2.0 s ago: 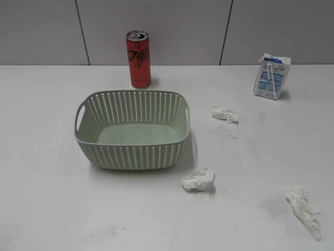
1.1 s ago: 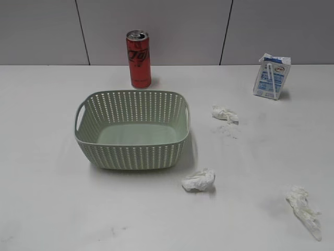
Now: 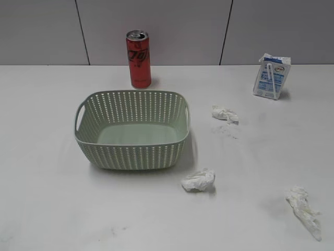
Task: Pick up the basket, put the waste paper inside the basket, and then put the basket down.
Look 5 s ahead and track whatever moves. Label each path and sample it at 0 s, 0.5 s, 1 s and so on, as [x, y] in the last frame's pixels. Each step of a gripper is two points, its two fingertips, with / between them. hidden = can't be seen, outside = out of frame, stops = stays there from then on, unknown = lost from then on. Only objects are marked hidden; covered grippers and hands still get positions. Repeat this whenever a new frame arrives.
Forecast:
green perforated plastic basket: [133, 130] [133, 130] [133, 130] [133, 130] [123, 123] [105, 126] [98, 130] [97, 131] [98, 131] [98, 132] [96, 136]
long twisted white tissue: [303, 211] [303, 211] [303, 211] [303, 211] [303, 211] [303, 212] [304, 212] [276, 161] [161, 85] [126, 132] [112, 136]
robot's left gripper: outside outside [57, 78]/[87, 77] [75, 131]/[100, 131] [86, 126]/[86, 126] [54, 135]/[54, 135] [52, 131]/[52, 131] [52, 132]/[52, 132] [52, 132]/[52, 132] [53, 133]/[53, 133] [51, 137]/[51, 137]
robot's right gripper: outside outside outside outside outside outside [287, 219]/[317, 216] [287, 185]/[287, 185] [148, 60]/[149, 60] [113, 80]/[143, 76] [219, 73]/[242, 67]

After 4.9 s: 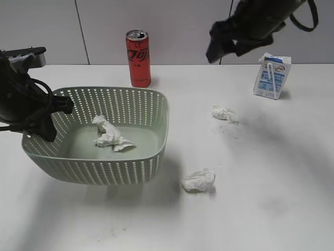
green perforated plastic basket: [97, 136] [96, 137] [96, 137] [96, 137] [91, 139] [70, 145] [51, 145] [43, 144] [49, 142] [88, 131] [105, 126]
long twisted white tissue: [112, 135] [112, 136] [112, 136] [112, 136] [107, 138] [83, 144] [64, 144] [57, 143] [65, 141] [103, 130] [119, 126]
small crumpled white tissue: [225, 115] [224, 113] [197, 75] [170, 37] [117, 88] [76, 158] hidden hidden hidden hidden hidden
rounded white tissue wad: [199, 180] [199, 180] [199, 180] [199, 180] [199, 180] [199, 180] [199, 180] [202, 185] [198, 177] [141, 116] [126, 115]
robot's left gripper: [51, 137]/[51, 137] [50, 138]/[50, 138] [50, 139]/[50, 139] [50, 138]/[50, 138] [51, 138]/[51, 138] [26, 141]/[26, 141] outside outside outside [39, 140]/[39, 140] [59, 134]/[59, 134]
robot's right gripper: [208, 58]/[232, 54] [214, 101]/[233, 93] [222, 117]/[228, 115] [185, 29]/[187, 29] [100, 90]/[114, 82] [164, 76]/[186, 57] [195, 170]/[214, 154] [192, 189]/[208, 174] [200, 180]/[200, 180] [120, 59]/[120, 59] [111, 98]/[140, 84]

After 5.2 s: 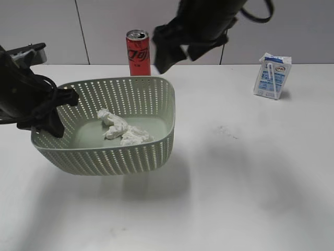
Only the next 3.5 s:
green perforated plastic basket: [105, 126] [127, 124] [128, 127] stops
long twisted white tissue: [118, 125] [133, 124] [132, 126] stops
rounded white tissue wad: [136, 138] [150, 132] [149, 135] stops
robot's left gripper: [59, 134]/[59, 134] [85, 130]/[85, 130] [77, 126]/[98, 125] [23, 81]/[59, 81] outside outside outside outside
robot's right gripper: [163, 66]/[192, 57] [286, 67]/[315, 64] [333, 111]/outside outside outside outside stops

